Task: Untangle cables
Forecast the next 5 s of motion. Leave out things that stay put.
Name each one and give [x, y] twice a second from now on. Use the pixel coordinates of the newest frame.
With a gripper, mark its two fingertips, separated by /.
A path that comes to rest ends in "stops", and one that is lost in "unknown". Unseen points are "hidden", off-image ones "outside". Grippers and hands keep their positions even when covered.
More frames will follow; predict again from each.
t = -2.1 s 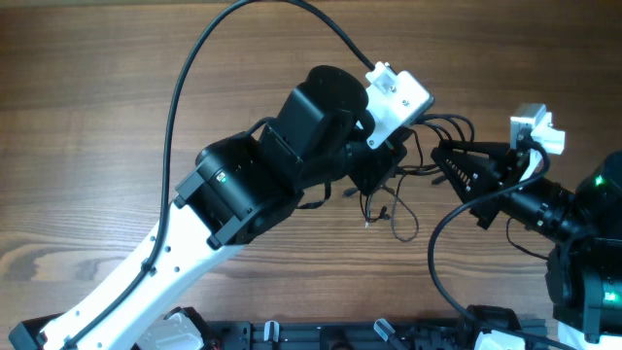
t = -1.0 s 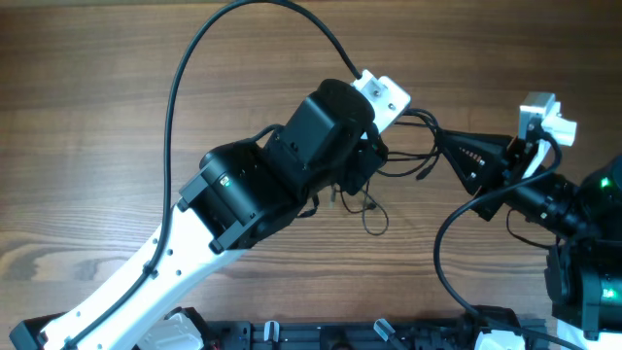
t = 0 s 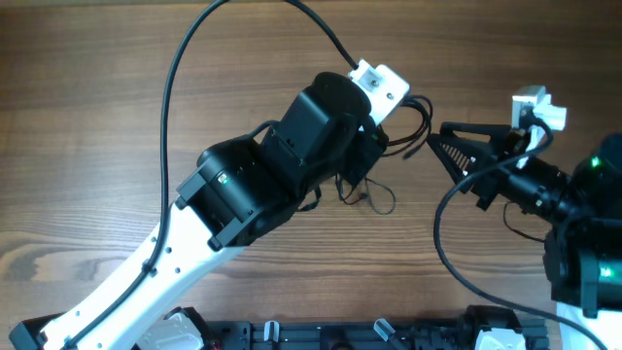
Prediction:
thick black cable: [394, 132] [404, 132] [407, 149] [404, 170] [404, 170] [422, 135] [424, 136] [424, 150] [417, 150] [384, 143] [361, 127]
long black cable: [363, 158] [373, 158] [372, 175] [367, 192] [369, 190] [377, 165] [377, 166] [371, 184] [369, 188] [365, 186] [354, 185]
thin black cable: [367, 189] [376, 190] [380, 203] [381, 215] [383, 209] [394, 186] [395, 188] [390, 206] [388, 212] [382, 212] [378, 205]
robot's left gripper: [373, 116]/[373, 116] [384, 115]/[384, 116] [387, 116]/[389, 118] [387, 117]/[389, 119] [378, 109]/[378, 109] [336, 94]/[336, 94] [358, 87]/[392, 117] [383, 81]/[411, 122] [409, 121]/[409, 121] [377, 66]/[377, 66] [367, 44]/[367, 44]
robot's right gripper: [431, 137]/[441, 127] [422, 134]/[433, 125] [418, 139]/[422, 133] [419, 137]/[419, 137] [425, 131]/[425, 130] [456, 68]/[456, 67] [454, 75]/[454, 75] [450, 101]/[450, 101] [445, 96]/[445, 96] [429, 86]/[429, 70] [400, 99]/[425, 78]

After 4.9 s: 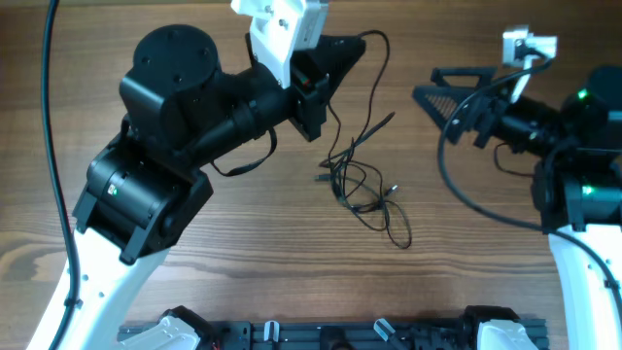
thick black cable: [358, 124] [374, 139] [400, 138] [418, 158] [428, 163] [427, 167] stops
long black cable: [354, 182] [357, 200] [363, 193] [391, 164] [416, 146] stops
thin black cable: [379, 204] [375, 209] [379, 208] [408, 201] [418, 195] stops
robot's left gripper: [362, 44]/[362, 44] [395, 64]/[395, 64] [381, 77]/[382, 77] [259, 52]/[259, 52] [136, 43]/[136, 43] [191, 57]/[231, 61] [216, 90]/[286, 94] [244, 104]/[309, 112] stops
robot's right gripper: [414, 92]/[432, 74] [376, 98]/[416, 76] [471, 87]/[526, 110] [474, 95]/[528, 119] [465, 100]/[519, 119] [450, 104]/[505, 115] [426, 124]/[475, 134] [431, 123]/[467, 153] [450, 118]/[482, 152] [434, 117]/[463, 149] [436, 117]/[437, 117]

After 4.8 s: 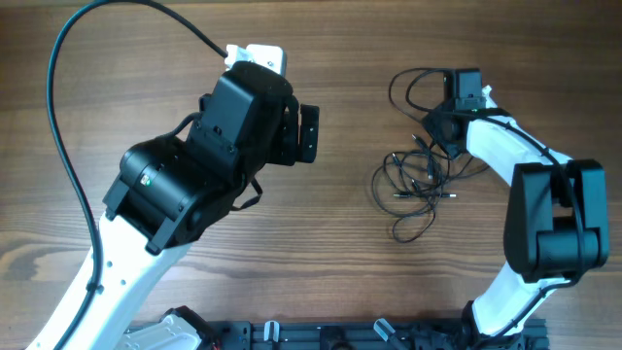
thick black cable: [428, 173] [426, 162] [452, 124] [449, 106] [436, 95] [438, 91] [458, 88] [470, 87] [468, 87] [466, 87] [412, 91]
long black cable: [416, 146] [411, 141] [416, 135] [406, 141] [392, 149] [388, 151] [387, 152] [387, 153] [388, 155] [389, 166] [381, 165]
thin black cable: [416, 195] [416, 195] [425, 184] stops
robot's left gripper: [243, 106]/[309, 114] [243, 106]/[309, 114] [243, 106]/[309, 114] [243, 106]/[309, 114] [251, 97]/[317, 105] [354, 107]/[401, 138] [394, 81]/[427, 128] [435, 78]/[447, 135] [478, 106]/[475, 167] [481, 139]/[481, 139] [421, 86]/[421, 86]
robot's right gripper: [437, 124]/[445, 134] [447, 72]/[448, 72] outside [483, 8]/[483, 8] [444, 60]/[444, 59] [450, 51]/[451, 51] [486, 43]/[486, 42] [526, 16]/[525, 16] outside outside outside

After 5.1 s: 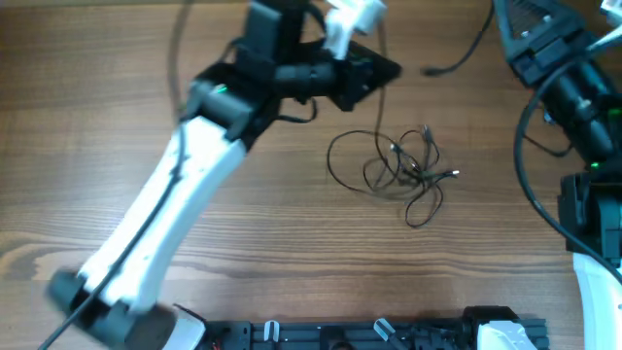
thick black cable: [398, 92] [340, 97] [295, 112] [258, 123] [239, 121] [184, 126] [60, 160] [56, 180] [53, 209] [49, 228] [46, 230]
long black cable: [379, 163] [338, 170] [330, 172] [322, 175] [317, 178] [315, 178] [309, 179] stops
thin black cable: [425, 181] [389, 180] [375, 181] [365, 181] stops
robot's left gripper: [399, 71]/[399, 71] [303, 20]/[303, 20] outside outside outside [121, 58]/[121, 58] outside outside outside outside outside
robot's right gripper: outside [434, 45]/[468, 59] [403, 97]/[438, 92] [380, 125]/[409, 111] [377, 126]/[406, 112] [377, 125]/[406, 110] stops

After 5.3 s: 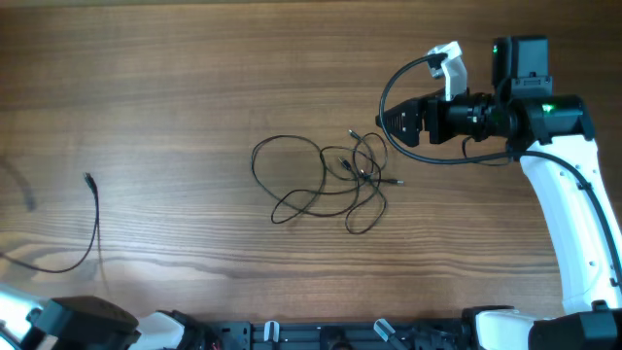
thick black cable: [44, 231] [66, 207] [70, 228] [70, 241] stops
long black cable: [309, 179] [309, 179] [309, 179] [309, 179] [309, 179] [309, 179] [311, 180] [316, 181] [307, 178] [247, 156] [187, 133]
robot's left gripper: outside [7, 183]/[7, 183] outside outside [89, 149]/[128, 119] [221, 130]/[266, 135] [267, 195]/[299, 209] [294, 207]/[294, 207] [298, 156]/[298, 156] outside outside
robot's right gripper: [378, 119]/[409, 108] [378, 119]/[410, 108] [378, 119]/[410, 108] [378, 117]/[410, 107] [399, 102]/[441, 113] [429, 100]/[472, 121] [439, 99]/[482, 121] [439, 99]/[482, 121] [439, 100]/[483, 122] stops

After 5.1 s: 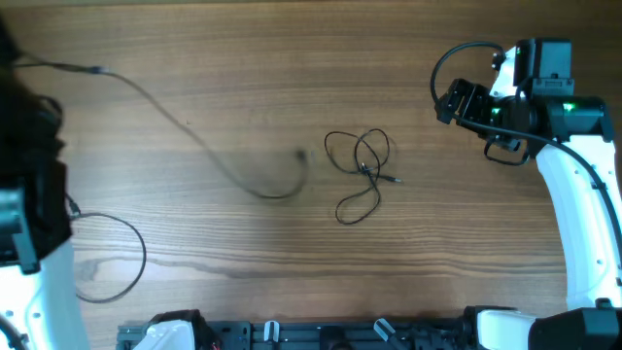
long black cable: [175, 128] [109, 133] [73, 145] [81, 169] [86, 183] stops
robot's left gripper: outside outside [43, 33]/[43, 33] [40, 127]/[40, 127] [17, 155]/[57, 117] [169, 124]/[213, 112] [312, 135]/[344, 160] [342, 145]/[350, 153] [306, 117]/[339, 143] [328, 127]/[356, 155] [338, 117]/[338, 117]

